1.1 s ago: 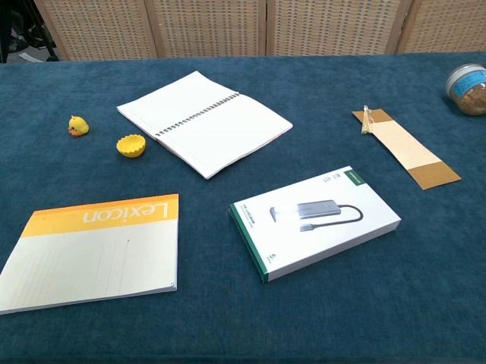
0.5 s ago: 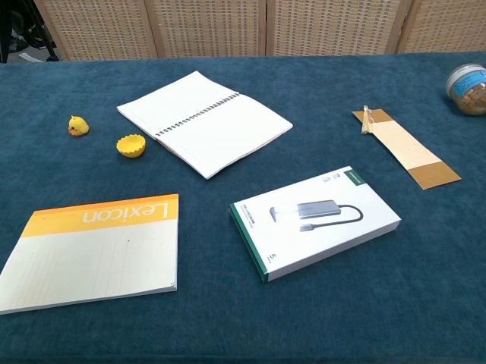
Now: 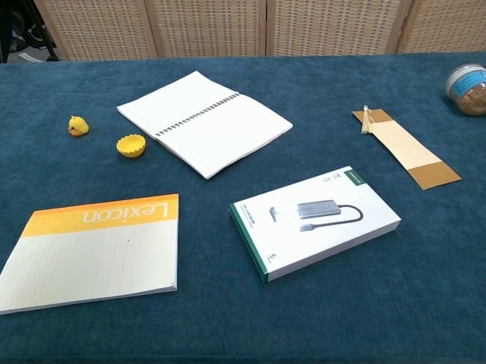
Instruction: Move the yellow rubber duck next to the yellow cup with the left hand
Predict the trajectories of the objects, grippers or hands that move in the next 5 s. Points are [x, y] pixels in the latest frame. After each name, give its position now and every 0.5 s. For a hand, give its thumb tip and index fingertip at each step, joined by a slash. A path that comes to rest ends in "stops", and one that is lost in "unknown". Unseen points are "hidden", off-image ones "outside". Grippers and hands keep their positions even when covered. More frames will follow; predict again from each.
left robot hand: outside outside [0, 112]/[26, 58] [2, 117]/[29, 73] [11, 123]/[37, 92] [32, 124]/[53, 100] [50, 125]/[68, 103] [58, 127]/[75, 108] [66, 128]/[82, 112] [72, 130]/[87, 116] [74, 130]/[87, 119]

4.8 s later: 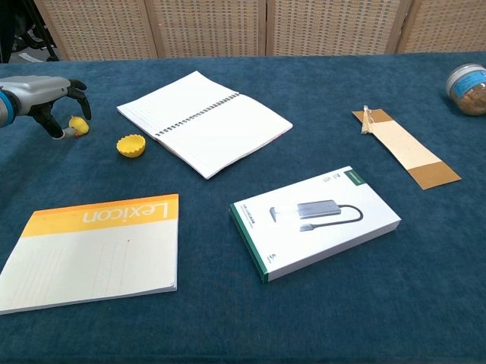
yellow rubber duck: [78, 127] [78, 127] [77, 125] [80, 116] [96, 96] [116, 102] [120, 118] [127, 130] [133, 136] [131, 140] [131, 141]
left robot hand: [75, 131]/[89, 118] [71, 130]/[83, 120] [68, 130]/[80, 117] [72, 121]/[83, 109] [87, 102]/[99, 90] [106, 108]/[121, 96] [110, 122]/[125, 111] [118, 134]/[131, 123] [122, 138]/[136, 126] [116, 134]/[131, 116] [82, 116]/[102, 55]

